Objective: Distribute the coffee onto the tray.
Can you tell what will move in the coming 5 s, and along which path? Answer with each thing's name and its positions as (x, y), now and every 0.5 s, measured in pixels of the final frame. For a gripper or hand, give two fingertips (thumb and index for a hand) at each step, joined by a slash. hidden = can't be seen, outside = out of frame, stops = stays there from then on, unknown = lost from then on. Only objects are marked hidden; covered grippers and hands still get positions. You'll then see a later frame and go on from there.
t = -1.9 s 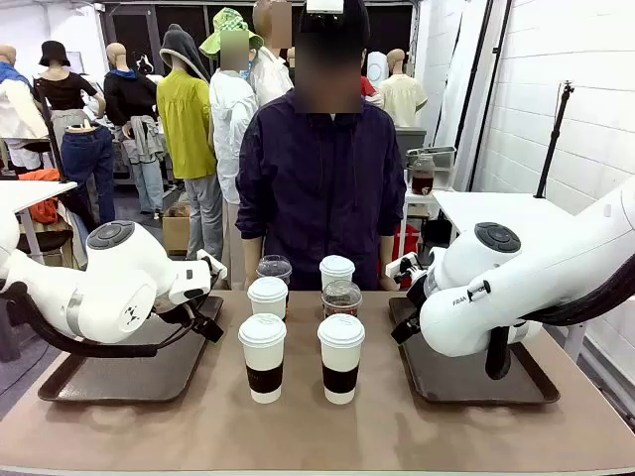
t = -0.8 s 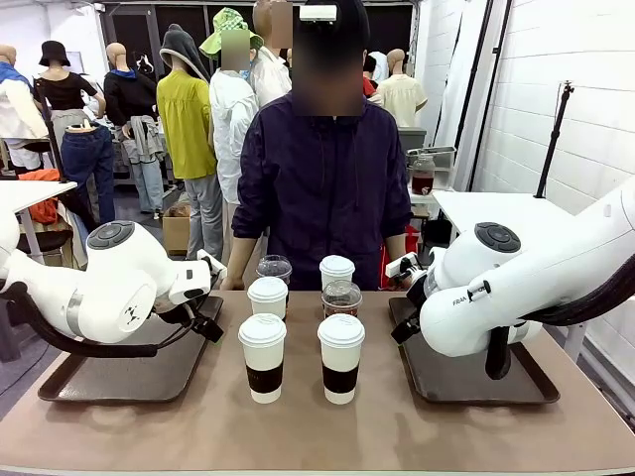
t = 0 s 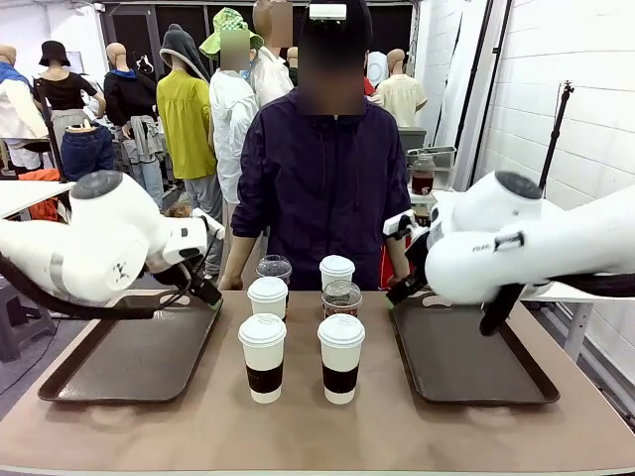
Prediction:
white paper coffee cup with black sleeve: (263, 357) (263, 357) (263, 357) (263, 357) (263, 357) (263, 357) (263, 357) (263, 357) (244, 336) (195, 282) (148, 279)
hand on the left: (238, 292)/(227, 298) (238, 292)/(227, 298) (238, 293)/(228, 300) (224, 279)/(216, 287) (210, 265)/(204, 273) (195, 252)/(192, 260) (256, 266)/(233, 276) (284, 311)/(250, 332) (266, 301)/(229, 320) (214, 254)/(177, 264) (171, 254)/(132, 259)
hand on the right: (396, 291)/(406, 298) (396, 291)/(406, 298) (395, 292)/(404, 300) (393, 293)/(401, 303) (391, 295)/(398, 305) (389, 297)/(395, 307) (380, 297)/(384, 307) (376, 290)/(381, 300) (379, 292)/(384, 302) (381, 294)/(386, 305) (383, 296)/(388, 306)
robot's left gripper: (221, 308)/(192, 290) (220, 283)/(190, 264) (220, 274)/(190, 256) (216, 254)/(188, 235) (210, 244)/(184, 231) stops
robot's right gripper: (417, 286)/(390, 303) (422, 265)/(396, 283) (419, 259)/(395, 277) (418, 235)/(399, 252) (422, 230)/(405, 246) (423, 227)/(404, 243) (423, 229)/(405, 244) (423, 228)/(405, 244) (426, 225)/(417, 244) (423, 245)/(424, 266) (426, 261)/(427, 281)

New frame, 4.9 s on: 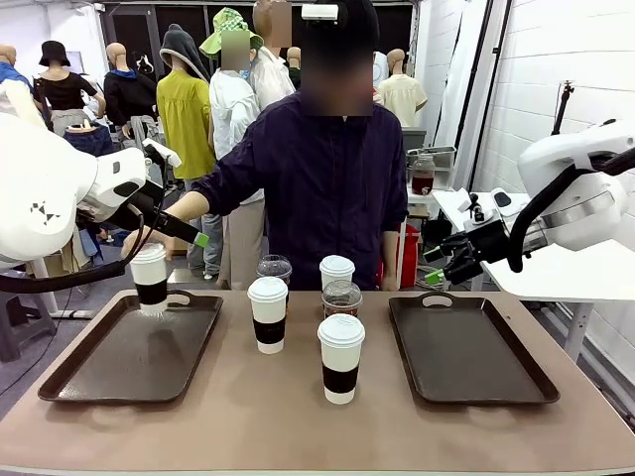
white paper coffee cup with black sleeve: (150, 278) (141, 285) (134, 292) stops
white paper coffee cup with black sleeve: (336, 288) (336, 288) (336, 288) (336, 288) (336, 288) (336, 288) (336, 288) (336, 288) (337, 288) (337, 288) (311, 280)
hand on the left: (170, 254)/(131, 260) (176, 254)/(139, 254) (200, 260)/(170, 259) (277, 283)/(272, 296) (276, 283)/(271, 296) (275, 283)/(270, 296) (270, 283)/(265, 296) (304, 269)/(299, 282) (325, 263)/(316, 278) (340, 260)/(326, 277) (324, 251)/(305, 267)
robot's right gripper: (426, 260)/(427, 280) (427, 259)/(428, 279) (418, 269)/(419, 291) (400, 295)/(405, 315) (393, 296)/(398, 314) (393, 296)/(398, 314) (382, 302)/(385, 320) (372, 308)/(375, 326) (362, 311)/(365, 328) (355, 314)/(358, 331) (349, 315)/(352, 332)

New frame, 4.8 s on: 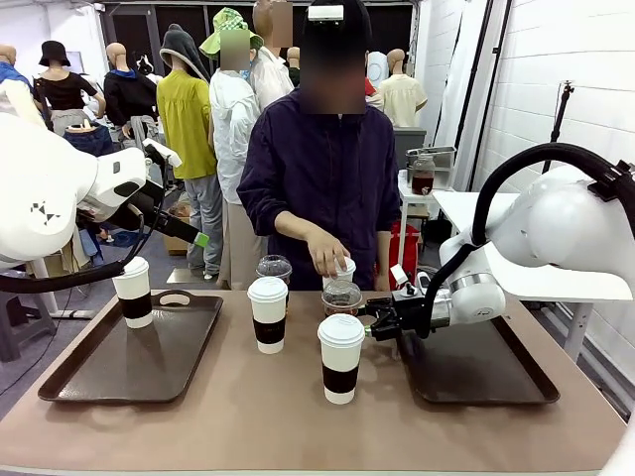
white paper coffee cup with black sleeve: (337, 288) (271, 268) (205, 248) (126, 273) (97, 315) (94, 321) stops
clear plastic cup of iced coffee: (341, 317) (341, 317) (341, 317) (341, 317) (343, 309) (362, 290) (398, 271) (423, 279) (441, 305) (452, 329) (454, 346)
hand on the left: (349, 258)/(332, 277) (286, 240)/(263, 252) (223, 223)/(194, 227) (143, 244)/(104, 248) (115, 292)/(70, 285) (148, 293)/(110, 292) (237, 280)/(222, 289) (272, 278)/(267, 291) (272, 284)/(266, 296) (258, 285)/(251, 296) (254, 252)/(240, 261)
hand on the right: (376, 295)/(380, 305) (377, 295)/(381, 306) (378, 295)/(382, 306) (377, 293)/(382, 303) (376, 286)/(381, 297) (380, 286)/(385, 297) (388, 290)/(393, 301) (388, 293)/(393, 304) (384, 296)/(389, 307) (377, 295)/(381, 306) (372, 294)/(376, 305)
robot's right gripper: (351, 315)/(354, 332) (346, 315)/(350, 333) (340, 316)/(344, 332) (336, 319)/(340, 332) (337, 318)/(340, 330) (353, 278)/(355, 288) (390, 261)/(395, 272) (428, 278)/(435, 290) (435, 307)/(444, 321) (443, 331)/(453, 347) (445, 348)/(456, 366)

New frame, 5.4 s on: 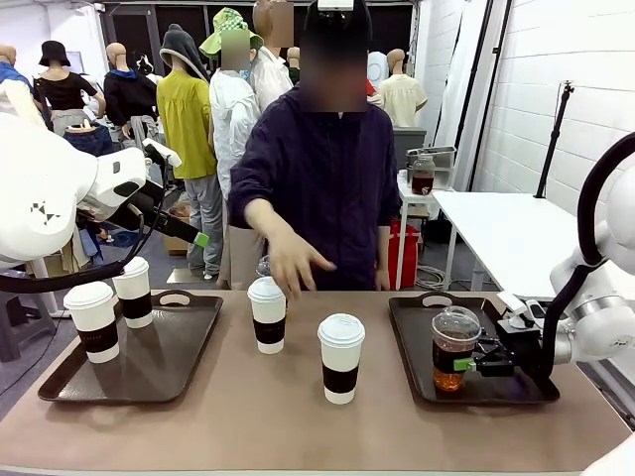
white paper coffee cup with black sleeve: (340, 358) (340, 358) (304, 267) (251, 200) (142, 236) (90, 307) (74, 337) (72, 347) stops
hand on the left: (333, 268)/(314, 290) (364, 322)/(339, 345) (319, 231)/(298, 253) (261, 165)/(240, 181) (160, 205)/(125, 208) (111, 271)/(58, 275) (96, 313)/(41, 314) (96, 323)/(39, 325) (222, 263)/(196, 268) (279, 261)/(272, 271) (274, 281)/(269, 293)
hand on the right: (376, 289)/(381, 298) (373, 284)/(377, 293) (375, 289)/(379, 299) (377, 293)/(381, 304) (374, 292)/(378, 303) (368, 288)/(373, 299) (370, 285)/(375, 296) (372, 284)/(377, 295) (376, 289)/(380, 300) (384, 296)/(389, 307) (389, 298)/(394, 309)
robot's right gripper: (444, 349)/(454, 365) (443, 345)/(453, 363) (447, 345)/(460, 366) (472, 344)/(484, 365) (490, 345)/(501, 365) (489, 346)/(499, 366) (488, 345)/(499, 366) (470, 321)/(480, 340) (444, 298)/(453, 314) (423, 294)/(432, 309) (417, 295)/(426, 311)

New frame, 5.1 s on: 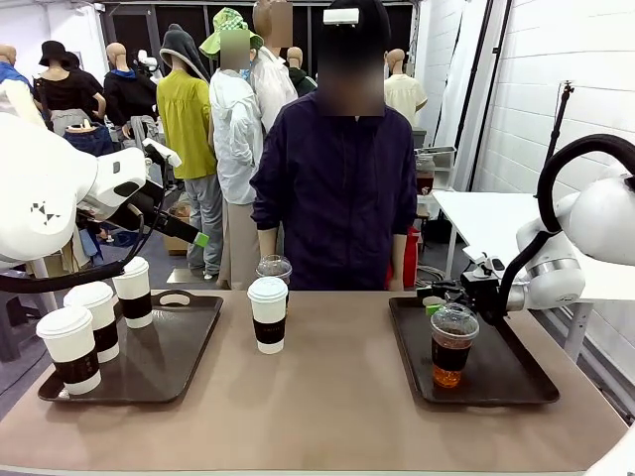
white paper coffee cup with black sleeve: (269, 314) (269, 314) (269, 314) (269, 314) (269, 314) (270, 312) (271, 308) (257, 251) (247, 227) (227, 246) (190, 271)
hand on the left: (273, 282)/(268, 294) (278, 286)/(273, 297) (265, 284)/(259, 296) (260, 285)/(254, 296) (256, 285)/(250, 296) (254, 281)/(248, 292) (253, 276)/(247, 286) (243, 219)/(226, 230) (243, 199)/(220, 215) (235, 225)/(209, 236) (205, 256)/(175, 245)
hand on the right: (389, 298)/(394, 309) (384, 297)/(388, 307) (381, 297)/(385, 307) (345, 266)/(348, 279) (310, 235)/(312, 251) (287, 246)/(288, 262) (268, 267)/(266, 284) (249, 212)/(249, 232) (246, 191)/(250, 208) (286, 215)/(288, 227) (350, 249)/(348, 259)
robot's right gripper: (417, 295)/(426, 311) (411, 293)/(419, 309) (384, 297)/(390, 312) (367, 298)/(373, 313) (358, 286)/(361, 300) (337, 292)/(340, 307) (341, 288)/(343, 303) (374, 272)/(377, 285) (398, 267)/(403, 279) stops

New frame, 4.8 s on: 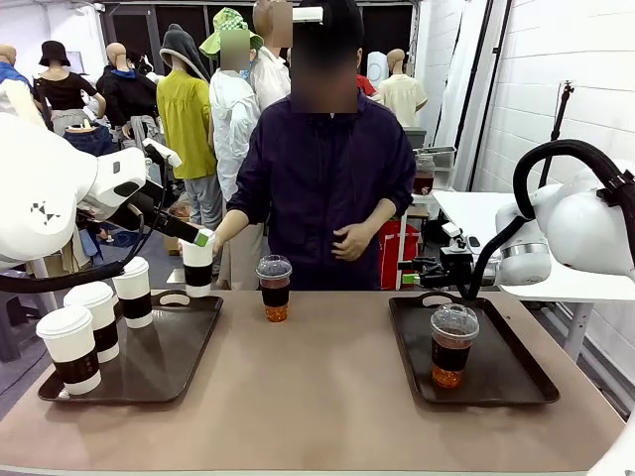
white paper coffee cup with black sleeve: (197, 262) (180, 285) stops
hand on the left: (211, 245)/(183, 240) (196, 272)/(164, 253) (204, 276)/(169, 254) (276, 271)/(270, 284) (275, 280)/(269, 293) (284, 264)/(280, 275) outside outside outside outside outside
hand on the right: (334, 233)/(333, 245) (373, 272)/(370, 281) (389, 276)/(391, 288) (391, 279)/(394, 291) (389, 282)/(392, 294) (383, 262)/(382, 274) outside outside outside outside outside
robot's right gripper: (398, 268)/(403, 279) (396, 268)/(401, 280) (373, 272)/(376, 284) (355, 275)/(358, 287) (355, 274)/(358, 286) (347, 277)/(349, 289) (325, 283)/(325, 295) (313, 278)/(312, 291) (309, 280)/(309, 293) (308, 281)/(308, 294) (298, 284)/(298, 297)

